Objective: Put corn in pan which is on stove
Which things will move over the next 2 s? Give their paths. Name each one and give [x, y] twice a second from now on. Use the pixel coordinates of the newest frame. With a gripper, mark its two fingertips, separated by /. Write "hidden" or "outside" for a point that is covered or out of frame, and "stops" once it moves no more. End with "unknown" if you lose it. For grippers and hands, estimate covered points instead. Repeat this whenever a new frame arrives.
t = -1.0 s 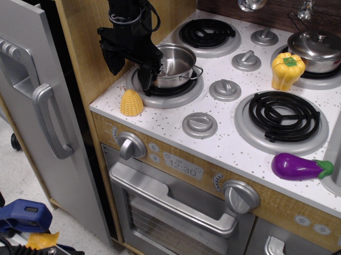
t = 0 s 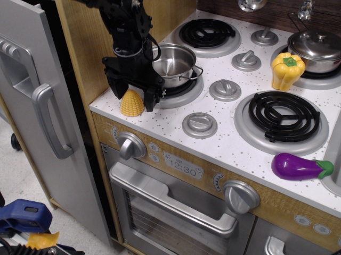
yellow toy corn: [132, 104] [134, 105] [129, 103] [141, 63] [157, 39]
black robot gripper: [119, 99]/[150, 111] [121, 105]/[144, 112] [117, 103]/[139, 110] [130, 62]/[151, 73] [145, 36]/[165, 49]

